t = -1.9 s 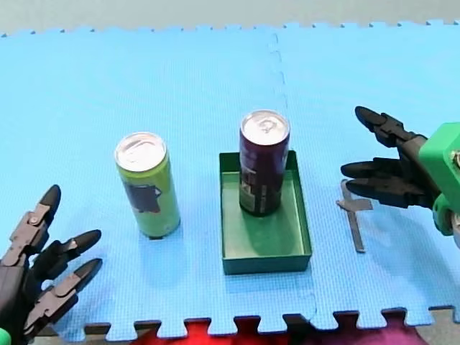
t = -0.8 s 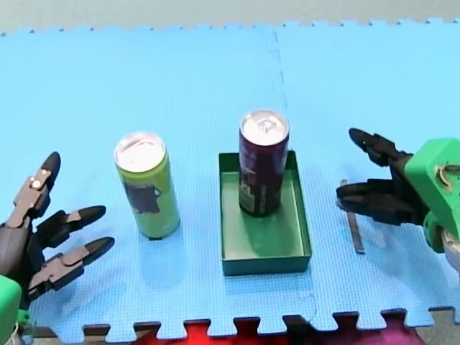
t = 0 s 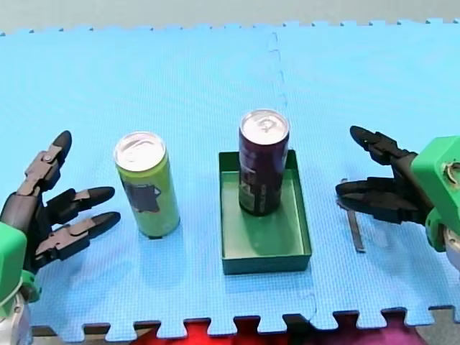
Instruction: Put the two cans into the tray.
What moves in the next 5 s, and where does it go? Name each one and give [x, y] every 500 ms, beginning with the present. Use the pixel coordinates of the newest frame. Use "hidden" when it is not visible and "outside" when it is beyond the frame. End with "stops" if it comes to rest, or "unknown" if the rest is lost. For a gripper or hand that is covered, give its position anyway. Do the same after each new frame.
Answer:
robot's left hand: [115, 198] [121, 199] [127, 204] [125, 200] [124, 197] [124, 195] [124, 193] [123, 192] [121, 191] [123, 193] [122, 202]
robot's right hand: [338, 192] [339, 190] [343, 186] [343, 186] [343, 187] [342, 187] [349, 174] [346, 176] stops

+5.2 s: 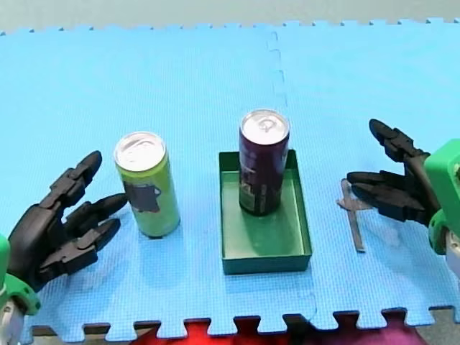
robot's left hand: [113, 200] [117, 204] [114, 203] [110, 199] [107, 188] [112, 187] [115, 193] [119, 197] [120, 192] [123, 190] [126, 190]

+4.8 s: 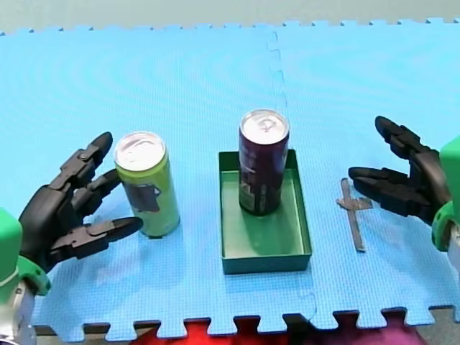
robot's left hand: [126, 189] [126, 193] [128, 194] [131, 189] [136, 185] [146, 179] [151, 178] [155, 180] [157, 179] [160, 181] [164, 181]
robot's right hand: [353, 172] [354, 172] [355, 171] [356, 171] [356, 171] [356, 171] [356, 169] [356, 167] [357, 164] stops

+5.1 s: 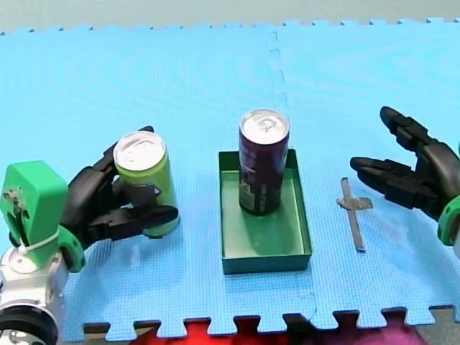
green can: [148, 184] [153, 182] [156, 185] [156, 185] [155, 176] [159, 177] [162, 179] [166, 175] [157, 160] [153, 154] [157, 151]
robot's left hand: [164, 181] [173, 178] [178, 175] [178, 175] [179, 167] [180, 167] [182, 165] [184, 165] [177, 143] [169, 135] [170, 136]

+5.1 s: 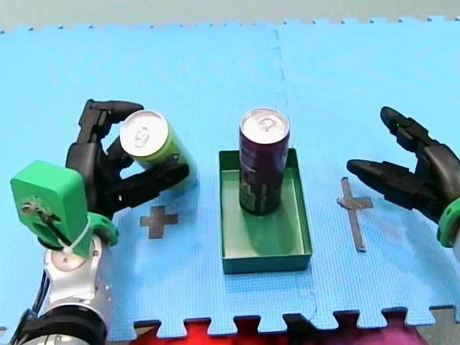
green can: [158, 150] [170, 160] [172, 162] [160, 134] [156, 102] [176, 107] [185, 127] [190, 132] [208, 138] [222, 140] [231, 143]
dark purple can: [262, 162] [262, 162] [262, 162] [262, 162] [262, 162] [262, 162] [262, 162] [262, 162] [265, 160] [273, 157] [276, 157]
robot's left hand: [175, 134] [187, 146] [192, 149] [181, 122] [180, 89] [200, 95] [206, 114] [210, 118] [228, 125] [244, 128] [252, 130]
robot's right hand: [358, 163] [353, 165] [349, 169] [347, 172] [348, 174] [346, 175] [343, 175] [343, 174] [344, 174] stops

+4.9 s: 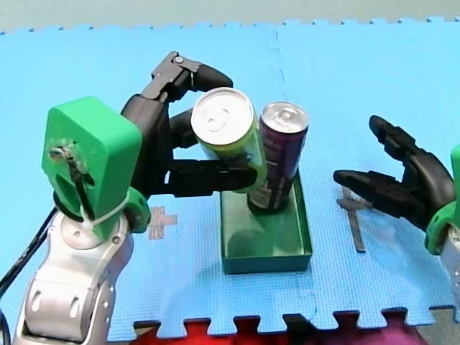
green can: [229, 139] [240, 160] [252, 176] [245, 176] [234, 169] [233, 165] [235, 170] [236, 174] [237, 180] [239, 183] [246, 183]
robot's left hand: [252, 127] [255, 151] [279, 168] [273, 167] [254, 155] [252, 154] [258, 161] [259, 165] [257, 170] [260, 172] [267, 171]
robot's right hand: [345, 171] [345, 172] [345, 171] [343, 171] [340, 172] [339, 173] [338, 172] [337, 169] [336, 168] stops

